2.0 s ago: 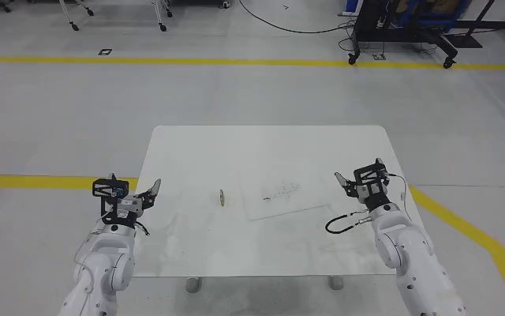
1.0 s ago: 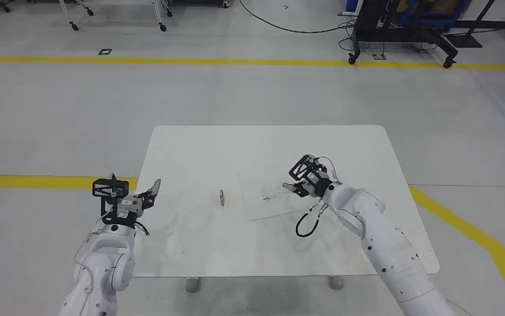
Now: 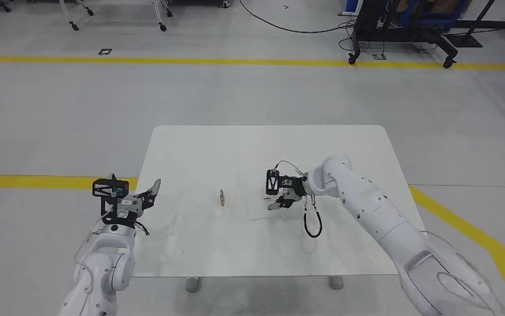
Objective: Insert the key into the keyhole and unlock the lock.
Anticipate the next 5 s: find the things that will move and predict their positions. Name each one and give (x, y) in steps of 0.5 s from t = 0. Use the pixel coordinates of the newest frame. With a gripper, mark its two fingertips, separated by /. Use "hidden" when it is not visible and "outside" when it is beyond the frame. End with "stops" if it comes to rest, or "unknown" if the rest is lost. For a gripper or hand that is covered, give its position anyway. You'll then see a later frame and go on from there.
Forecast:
small silver key: (267, 198) (267, 198) (266, 198) (260, 186) (259, 186) (258, 187) (264, 184) (269, 180) (271, 175) (271, 179) (267, 176)
clear plastic sheet: (282, 191) (282, 191) (282, 192) (279, 181) (277, 182) (276, 183) (282, 180) (284, 175) (280, 185) stops
robot's left gripper: (114, 175)/(165, 181) (114, 175)/(165, 181) (114, 175)/(165, 181) (114, 175)/(165, 181) (120, 175)/(169, 182) (181, 144)/(223, 170) (221, 135)/(249, 169) (225, 139)/(248, 171) (223, 137)/(248, 168) (197, 129)/(235, 154) (195, 125)/(234, 147)
robot's right gripper: (269, 212)/(270, 183) (267, 207)/(267, 195) (265, 199)/(265, 199) (260, 187)/(260, 186) (259, 188)/(259, 187) (257, 188)/(257, 188) (264, 184)/(264, 184) (268, 182)/(268, 181) (270, 176)/(270, 175) (271, 182)/(271, 181) (265, 179)/(265, 179)

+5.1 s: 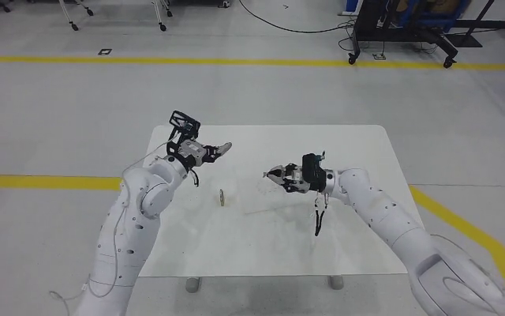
small silver key: (266, 174) (263, 168) (259, 165) (255, 162) (250, 160) (248, 158) (246, 157) (247, 161) (252, 177) (255, 188) (255, 188)
robot's left gripper: (198, 126)/(234, 147) (212, 134)/(241, 160) (229, 145)/(240, 161) (247, 158)/(251, 166) (247, 159)/(250, 166) (249, 161)/(251, 165) (246, 161)/(246, 161) (245, 158)/(245, 158) (251, 183)/(252, 184) (255, 191)/(255, 192) (254, 192)/(254, 192)
robot's right gripper: (266, 176)/(266, 175) (265, 168)/(265, 168) (260, 161)/(260, 161) (257, 155)/(257, 155) (251, 160)/(251, 160) (249, 162)/(249, 162) (249, 164)/(249, 162) (255, 173)/(254, 157) (264, 192)/(265, 173) (257, 193)/(257, 188) (254, 193)/(253, 191)

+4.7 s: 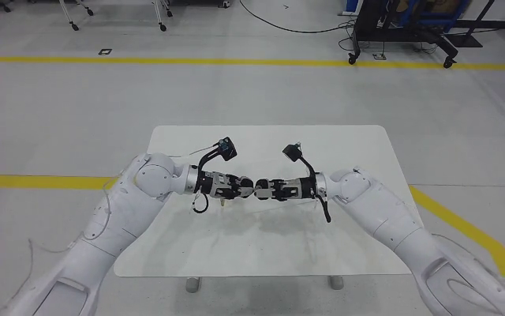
small silver key: (255, 189) (255, 188) (257, 186) (268, 175) (275, 169) stops
robot's left gripper: (255, 192)/(255, 192) (253, 192)/(254, 193) (246, 176)/(251, 191) (236, 164)/(248, 190) (194, 181)/(225, 214) (207, 187)/(239, 212) (217, 190)/(235, 200) (225, 196)/(226, 196) (224, 196)/(224, 197) (223, 198)/(226, 200) (220, 196)/(228, 201)
robot's right gripper: (255, 194)/(254, 190) (254, 191)/(254, 191) (258, 186)/(258, 186) (275, 169)/(275, 169) stops

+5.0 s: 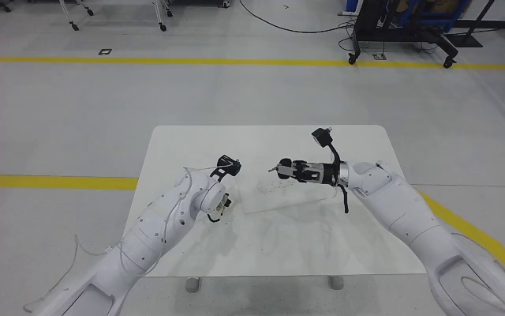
small silver key: (275, 169) (275, 169) (275, 169) (275, 169) (273, 167) (263, 160) (255, 150) (254, 143) (252, 141) (244, 151) (243, 152)
brass padlock: (222, 206) (222, 206) (224, 196) (228, 169) (230, 156) (237, 161) (243, 166) (243, 165) (240, 164) (232, 164) (227, 162)
robot's left gripper: (220, 196)/(228, 201) (221, 199)/(222, 200) (221, 197)/(221, 198) (227, 166)/(227, 166) (228, 151)/(228, 151) (233, 158)/(233, 158) (243, 162)/(244, 162) (240, 157)/(240, 157) (243, 163)/(243, 163) (240, 159)/(240, 159) (235, 155)/(235, 155)
robot's right gripper: (275, 169)/(275, 169) (275, 169)/(275, 169) (275, 169)/(275, 169) (275, 169)/(275, 169) (275, 169)/(275, 169) (264, 165)/(264, 165) (257, 148)/(257, 148) (242, 156)/(242, 156) (256, 139)/(256, 139) (243, 152)/(243, 152) (245, 152)/(245, 152)

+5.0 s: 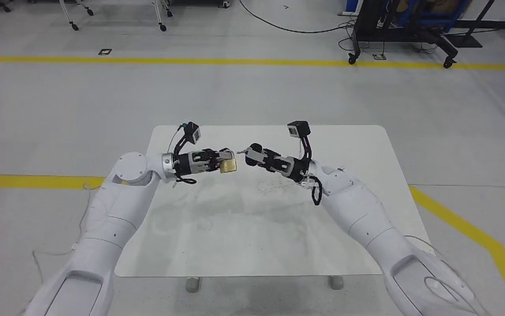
small silver key: (243, 152) (254, 151) (256, 158) (255, 165) (258, 173) (260, 181) (257, 183) (256, 183) (256, 182) (255, 182) hidden
brass padlock: (227, 162) (236, 157) (242, 163) (244, 169) (245, 173) (247, 179) stops
robot's left gripper: (235, 155)/(235, 155) (245, 148)/(245, 147) (251, 162)/(251, 161) (253, 167)/(253, 166) (254, 169)/(254, 169) (254, 177)/(255, 177) stops
robot's right gripper: (245, 152)/(245, 152) (260, 152)/(260, 152) (258, 151)/(258, 151) (254, 169)/(255, 169) (257, 175)/(257, 174) (258, 186)/(258, 185) (255, 186)/(255, 185) (256, 184)/(256, 183) (261, 183)/(261, 182) stops

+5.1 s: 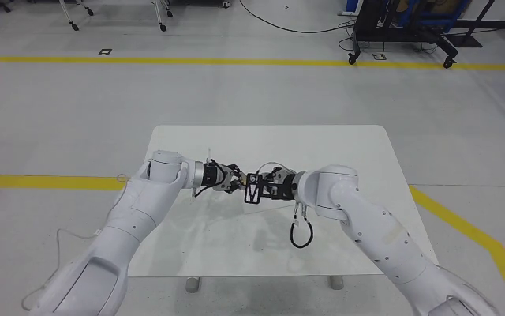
brass padlock: (245, 181) (247, 176) (249, 172) (249, 174) (249, 174) (249, 170) (249, 166) (248, 166) (246, 169) stops
robot's left gripper: (254, 180)/(254, 179) (253, 172)/(253, 172) (253, 171)/(253, 170) (253, 172)/(253, 171) (253, 172)/(253, 172) (254, 171)/(254, 171) (253, 162)/(253, 162) (250, 162)/(251, 161) (249, 165)/(250, 165) stops
robot's right gripper: (261, 182)/(261, 181) (262, 179)/(262, 179) (271, 178)/(271, 178) (265, 179)/(265, 178) (265, 178)/(265, 178) (266, 177)/(266, 176) (268, 175)/(268, 174) (273, 175)/(273, 175) (267, 175)/(267, 175) stops

